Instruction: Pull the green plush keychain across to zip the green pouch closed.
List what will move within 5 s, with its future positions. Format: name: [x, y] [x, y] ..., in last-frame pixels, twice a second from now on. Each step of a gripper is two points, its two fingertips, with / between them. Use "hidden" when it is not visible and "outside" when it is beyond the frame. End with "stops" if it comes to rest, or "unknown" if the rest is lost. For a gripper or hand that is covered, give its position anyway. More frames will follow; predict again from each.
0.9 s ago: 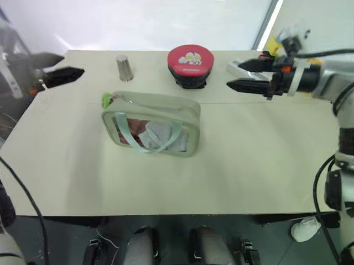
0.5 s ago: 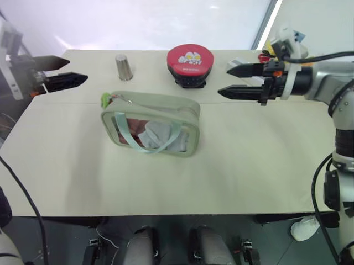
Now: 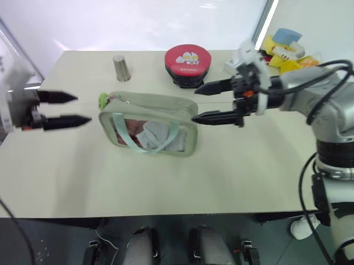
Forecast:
green zippered pouch: [150, 124] [154, 123] [166, 120] [176, 117] [174, 116] [172, 116] [171, 115] [168, 116] stops
green plush keychain: [107, 100] [107, 104] [116, 107] [124, 109] [124, 109] [124, 104] [123, 102] [122, 102] [122, 102] [122, 102] [120, 97]
left gripper: [78, 98]/[92, 119] [74, 95]/[92, 116] [76, 91]/[95, 112] [81, 91]/[99, 111] [81, 89]/[99, 109] [82, 90]/[100, 110] [81, 89]/[99, 109] [90, 86]/[108, 104] [97, 90]/[115, 103] [109, 95]/[123, 108] [116, 95]/[120, 100]
right gripper: [194, 92]/[191, 119] [189, 109]/[184, 123] [196, 110]/[190, 126] [196, 89]/[195, 108] [192, 102]/[189, 111] [191, 106]/[186, 113] [210, 100]/[207, 112] [211, 106]/[208, 113] [211, 111]/[208, 116] stops

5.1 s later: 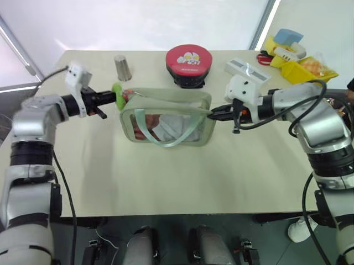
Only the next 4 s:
green plush keychain: [119, 96] [139, 94] [158, 91] [157, 90] [156, 88] [157, 87] [160, 87] [189, 79] [226, 71]
left gripper: [118, 94]/[118, 98] [120, 79]/[126, 94] [122, 63]/[134, 89] [119, 89]/[128, 107] [123, 100]/[129, 109] [125, 105]/[130, 111] stops
right gripper: [210, 111]/[207, 116] [208, 110]/[205, 115] [207, 109]/[204, 115] [209, 101]/[206, 111] [211, 91]/[207, 107] [197, 70]/[191, 87] [172, 74]/[165, 83] [196, 68]/[190, 73] [235, 61]/[229, 66]

